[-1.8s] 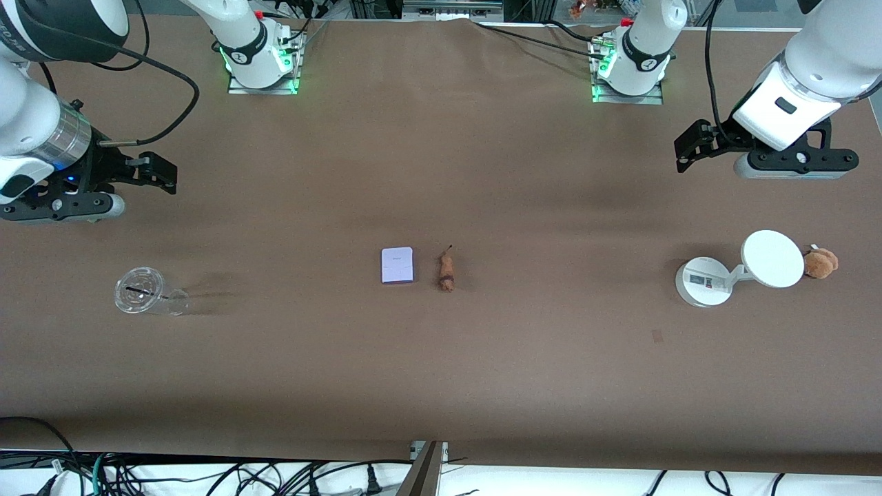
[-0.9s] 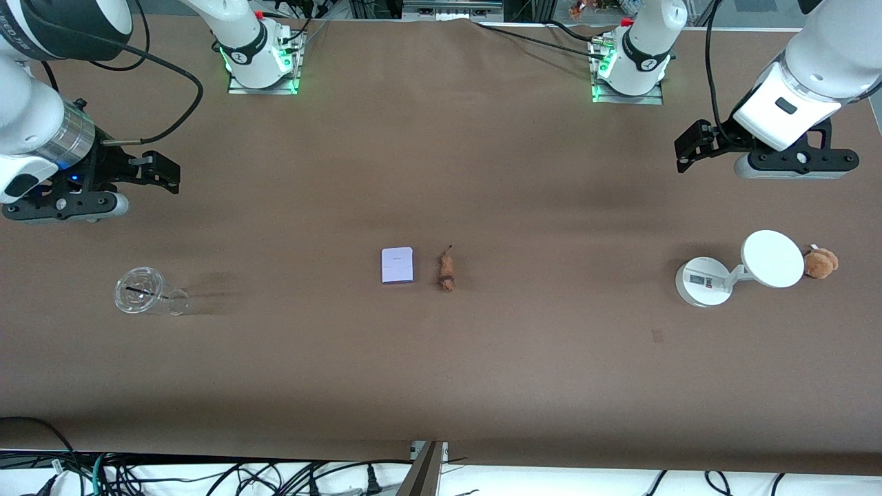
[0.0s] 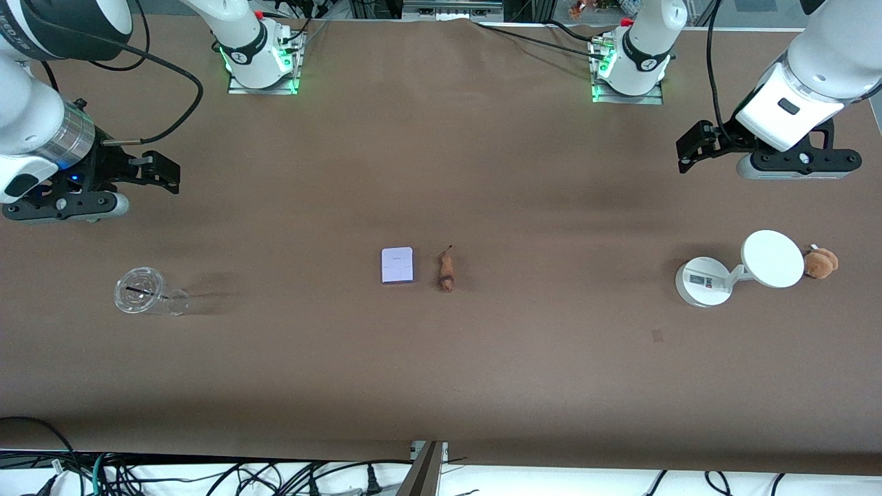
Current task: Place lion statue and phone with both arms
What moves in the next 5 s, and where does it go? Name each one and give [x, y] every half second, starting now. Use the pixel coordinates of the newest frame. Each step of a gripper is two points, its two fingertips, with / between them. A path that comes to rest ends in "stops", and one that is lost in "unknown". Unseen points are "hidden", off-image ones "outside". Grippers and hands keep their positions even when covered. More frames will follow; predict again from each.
robot's left gripper: [682, 168]/[737, 169] [682, 168]/[738, 169] [682, 168]/[737, 168] [685, 169]/[740, 170] [686, 173]/[742, 173] [685, 183]/[739, 182] [684, 189]/[737, 188] [685, 190]/[738, 189] [683, 200]/[735, 199] [673, 220]/[722, 218] [605, 225]/[648, 222]

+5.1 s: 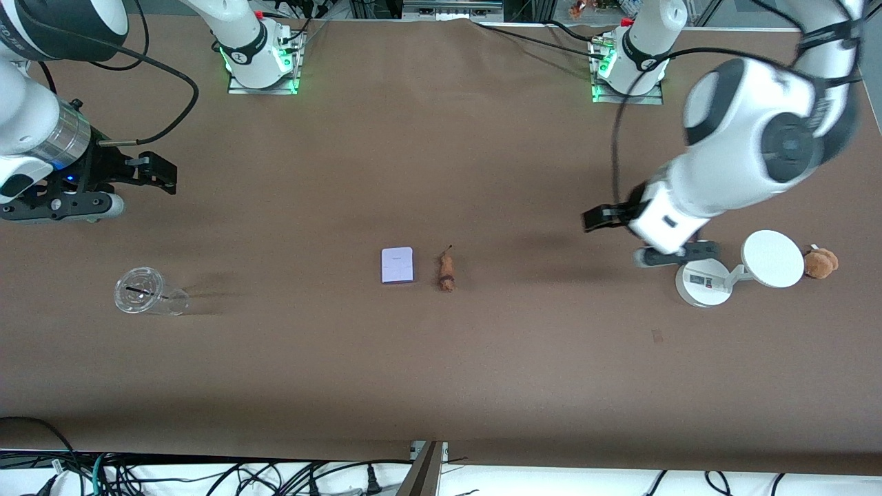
robot's left gripper: [586, 227]/[629, 222] [480, 228]/[521, 218] [461, 262]/[498, 250] [432, 256]/[469, 247] [425, 262]/[461, 254] [427, 271]/[463, 263] [429, 275]/[458, 269] [434, 276]/[456, 271] [443, 283]/[458, 281] [482, 300]/[498, 297] [517, 295]/[533, 292]
robot's right gripper: [116, 194]/[172, 190] [113, 194]/[169, 190] [116, 195]/[172, 190] [130, 204]/[184, 200] [151, 218]/[201, 213] [165, 229]/[214, 224] [190, 242]/[236, 237] [228, 252]/[272, 248] [269, 265]/[310, 262] [321, 259]/[360, 256] [362, 256]/[399, 256]

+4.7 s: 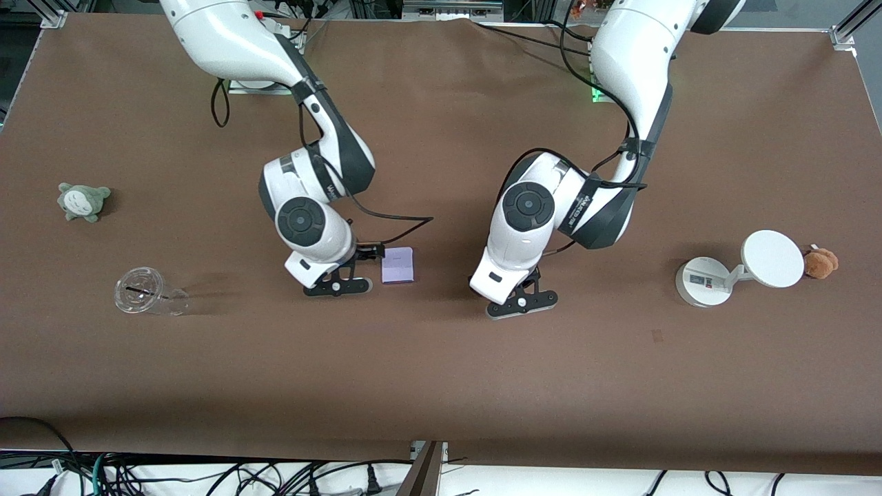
brown lion statue: hidden hidden [616, 265] [623, 270] [636, 279] [650, 288] stops
lavender folded phone: [397, 265] [397, 265] [397, 265] [387, 271] [368, 282] [350, 293] [299, 300] [242, 304] [234, 303] [226, 302] [223, 303]
robot's left gripper: [489, 295]/[506, 292] [529, 296]/[545, 293] [586, 280]/[602, 277] [627, 278]/[643, 274] [655, 284]/[671, 283] [642, 292]/[658, 292] [646, 295]/[661, 295] [643, 296]/[658, 296] [634, 295]/[670, 295] [647, 282]/[686, 281] [668, 248]/[711, 246]
robot's right gripper: [335, 258]/[373, 256] [369, 256]/[406, 257] [379, 264]/[415, 266] [380, 267]/[415, 268] [383, 269]/[413, 270] [347, 294]/[378, 294] [262, 314]/[294, 312] [222, 308]/[254, 309] [208, 304]/[241, 306] [207, 304]/[240, 306] [202, 311]/[240, 313]

